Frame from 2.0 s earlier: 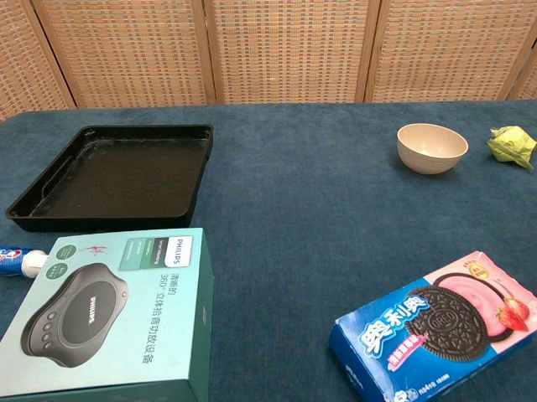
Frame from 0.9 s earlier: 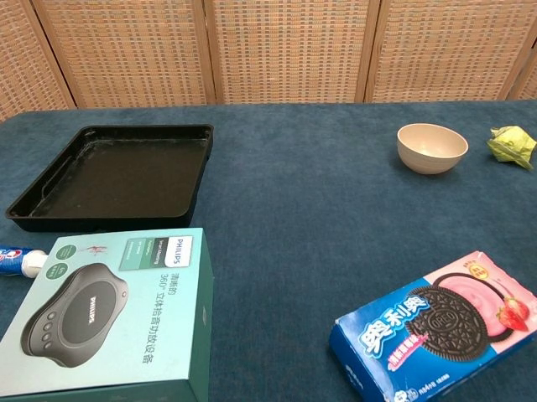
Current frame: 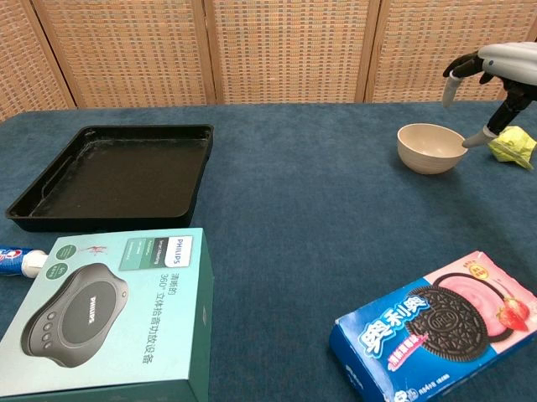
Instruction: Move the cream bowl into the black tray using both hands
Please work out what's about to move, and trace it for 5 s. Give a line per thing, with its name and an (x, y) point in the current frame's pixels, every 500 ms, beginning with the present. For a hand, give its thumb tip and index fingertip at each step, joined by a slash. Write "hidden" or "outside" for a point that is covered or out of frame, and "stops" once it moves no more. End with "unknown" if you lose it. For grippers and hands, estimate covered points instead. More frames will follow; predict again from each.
cream bowl: (432, 149) (432, 149) (432, 149) (432, 149) (432, 149) (428, 142) (408, 134) (340, 134) (305, 147) (291, 163) (290, 163)
right hand: (464, 145)/(446, 106) (451, 159)/(441, 129) (443, 168)/(438, 144) (432, 168)/(432, 151) (430, 166)/(433, 156) (425, 161)/(430, 152) (408, 156)/(412, 146) (341, 158)/(344, 147) (308, 170)/(309, 159) (305, 186)/(299, 169) (337, 190)/(308, 140)

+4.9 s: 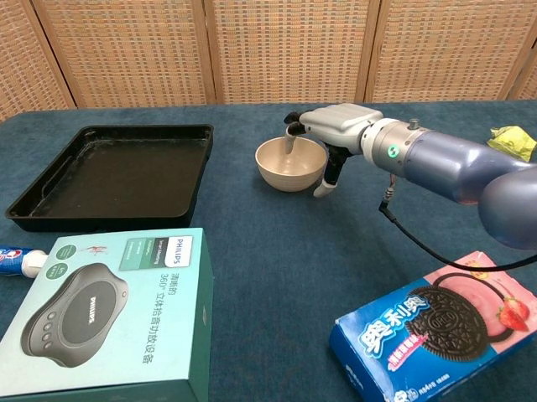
cream bowl: (290, 163) (290, 163) (290, 163) (290, 163) (290, 163) (290, 163) (290, 163) (290, 163) (290, 163) (288, 164) (280, 151)
right hand: (315, 195)/(288, 152) (425, 167)/(389, 92) outside outside outside outside outside outside outside outside outside
left hand: outside outside outside outside outside (156, 120)/(182, 84) (197, 156)/(224, 126) (230, 177)/(254, 152) (248, 177)/(264, 160) (257, 179)/(264, 168) (253, 173)/(255, 164)

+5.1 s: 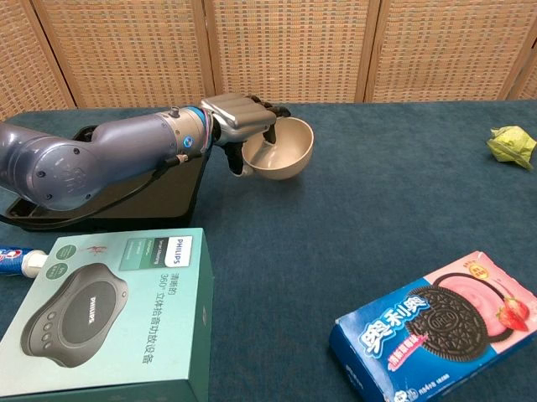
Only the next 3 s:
cream bowl: (278, 148) (197, 109) (121, 141) (122, 157) (129, 162) stops
left hand: (252, 171)/(253, 162) (173, 135)/(173, 126) (98, 168)/(97, 159) (99, 181)/(100, 172) (97, 173)/(122, 149) (49, 139)/(72, 47) outside

